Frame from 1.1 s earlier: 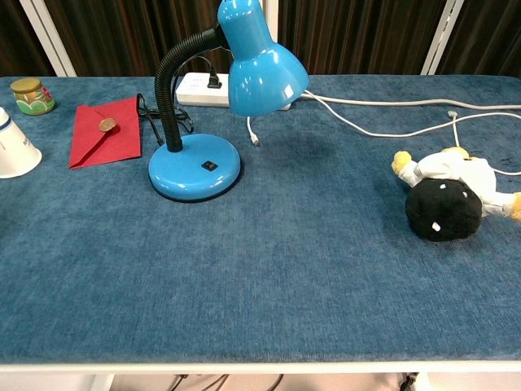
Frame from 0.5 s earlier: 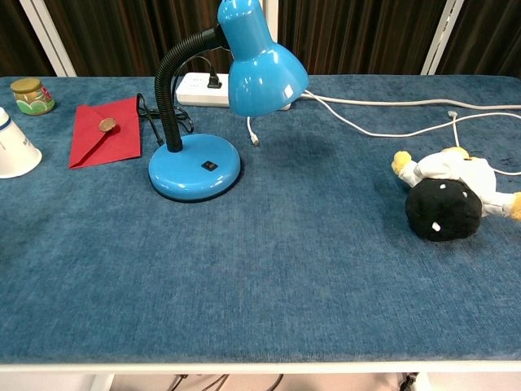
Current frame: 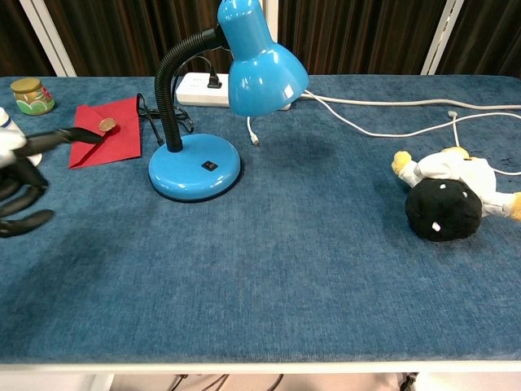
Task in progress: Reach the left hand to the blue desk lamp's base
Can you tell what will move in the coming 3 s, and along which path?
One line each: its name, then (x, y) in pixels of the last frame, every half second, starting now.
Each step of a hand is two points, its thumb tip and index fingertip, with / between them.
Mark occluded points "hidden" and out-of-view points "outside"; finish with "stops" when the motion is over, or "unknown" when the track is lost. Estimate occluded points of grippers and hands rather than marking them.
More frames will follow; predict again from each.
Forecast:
left robot hand: (53, 213)/(103, 139) (141, 213)/(183, 151) (173, 212)/(211, 157) (177, 216)/(214, 165) (176, 223)/(215, 168) (143, 208)/(179, 156) (5, 172)/(37, 110)

